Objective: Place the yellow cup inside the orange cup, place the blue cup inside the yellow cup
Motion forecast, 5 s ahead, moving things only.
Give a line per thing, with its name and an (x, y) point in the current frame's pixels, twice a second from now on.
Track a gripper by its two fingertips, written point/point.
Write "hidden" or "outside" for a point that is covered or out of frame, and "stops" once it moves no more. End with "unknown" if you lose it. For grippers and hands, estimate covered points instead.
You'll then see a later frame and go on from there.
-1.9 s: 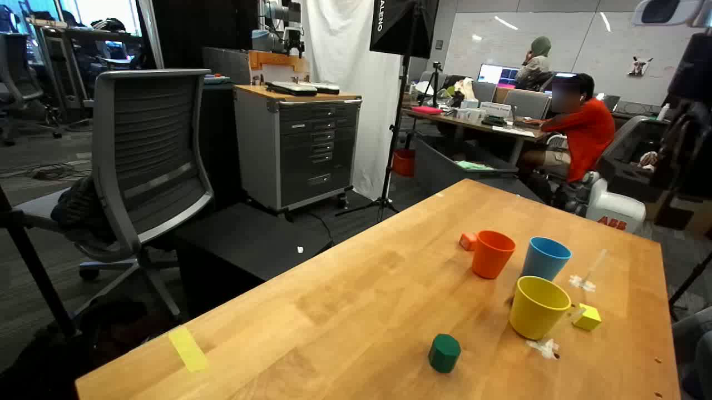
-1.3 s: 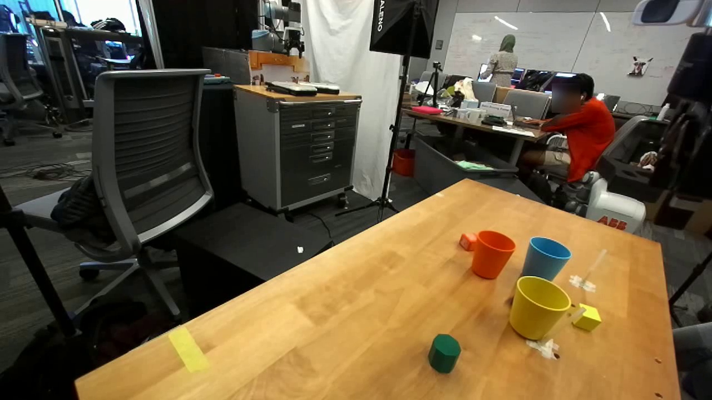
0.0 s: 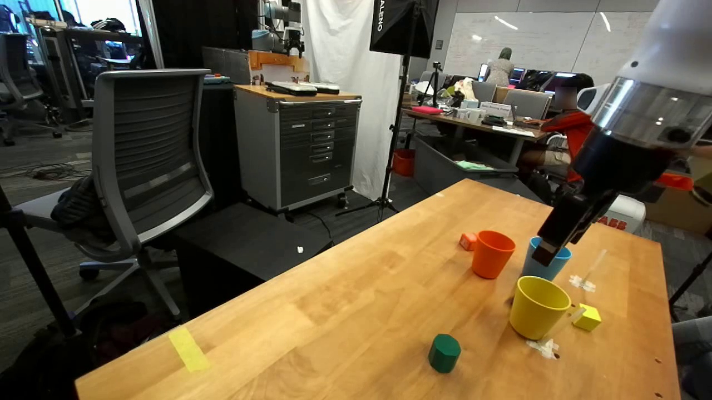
yellow cup: (538, 308) (538, 308) (538, 308) (538, 308) (539, 308) (539, 306) (540, 274) (540, 222) (528, 208) (515, 215) (507, 226)
gripper: (566, 240)/(540, 261) (569, 267)/(541, 286) (551, 280)/(523, 300) (544, 292)/(518, 311) (531, 306)/(521, 314) (527, 312)/(526, 313) (525, 277)/(523, 278) (527, 218)/(525, 218) (513, 204)/(511, 204) (500, 215)/(498, 216) (492, 227)/(490, 227)

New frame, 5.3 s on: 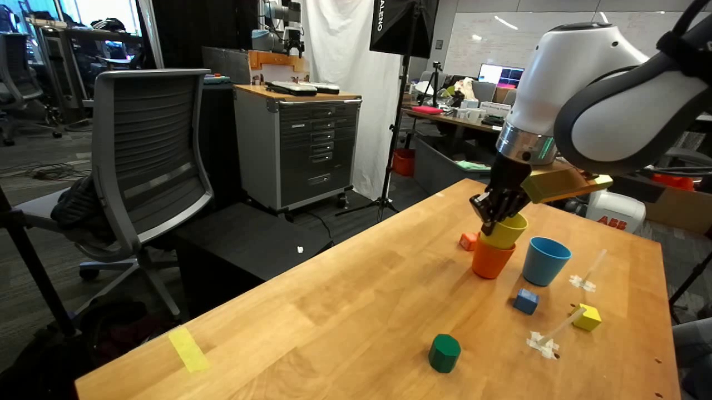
yellow cup: (502, 232) (495, 248) stops
gripper: (488, 232)/(486, 233) (493, 245)/(478, 248) (501, 238)/(468, 244) (500, 216)/(465, 219) (542, 192)/(506, 195) (608, 183)/(568, 185) (633, 196)/(589, 198) (615, 233)/(574, 235) (601, 242)/(561, 240) (594, 245)/(555, 242) (585, 249)/(547, 247)

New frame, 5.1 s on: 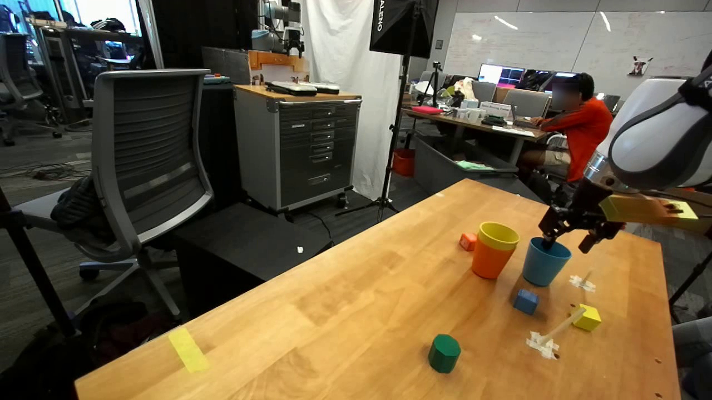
blue cup: (545, 261) (543, 260) (540, 258) (540, 238) (541, 215) (542, 193) (526, 197) (509, 202) (497, 207) stops
gripper: (580, 250)/(546, 249) (562, 255)/(550, 254) (554, 254)/(552, 254) (558, 250)/(556, 250) (568, 228)/(565, 228) (559, 194)/(557, 194) (535, 171)/(533, 171) (516, 189)/(514, 188) (510, 205)/(508, 205) stops

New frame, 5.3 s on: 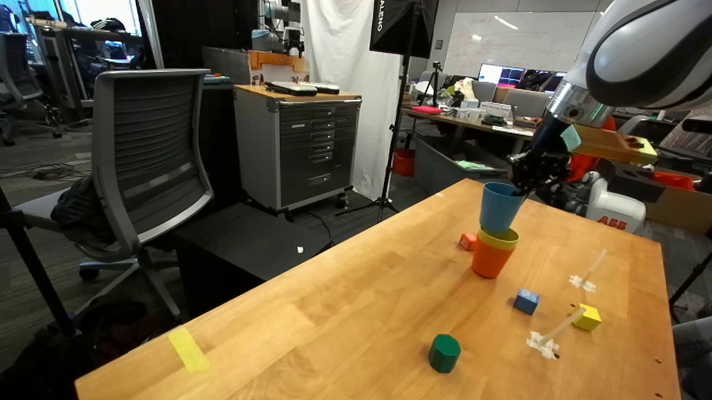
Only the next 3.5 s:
blue cup: (501, 208) (504, 212) (507, 215) (510, 220) (503, 229) (502, 235) stops
gripper: (516, 203)/(514, 203) (524, 207)/(522, 207) (530, 215)/(527, 215) (526, 216)/(524, 216) (516, 231)/(514, 230) (518, 231)/(507, 230) (522, 226)/(491, 220) (521, 207)/(488, 200)

